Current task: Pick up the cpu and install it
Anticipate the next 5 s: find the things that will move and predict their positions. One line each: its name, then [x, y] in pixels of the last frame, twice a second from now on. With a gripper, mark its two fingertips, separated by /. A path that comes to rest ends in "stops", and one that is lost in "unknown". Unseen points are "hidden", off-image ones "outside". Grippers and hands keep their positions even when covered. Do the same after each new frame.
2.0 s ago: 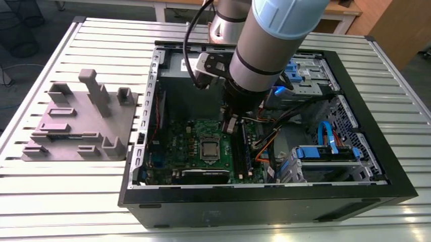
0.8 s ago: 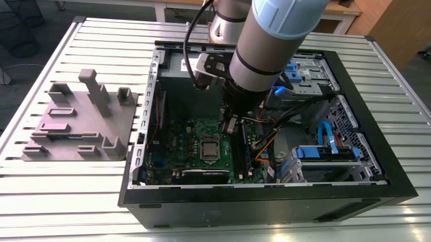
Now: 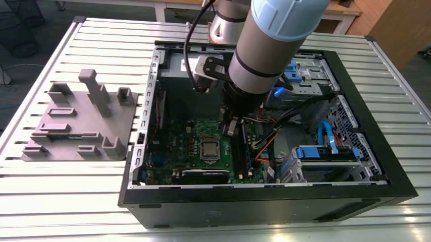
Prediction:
gripper: [227, 130]/[227, 130] [227, 132]/[227, 132] [227, 134]/[227, 134] [227, 136]/[227, 136] [227, 138]/[227, 138] [226, 141]/[226, 141] [226, 144]/[226, 144] [226, 147]/[226, 147] [226, 149]/[226, 149] stops

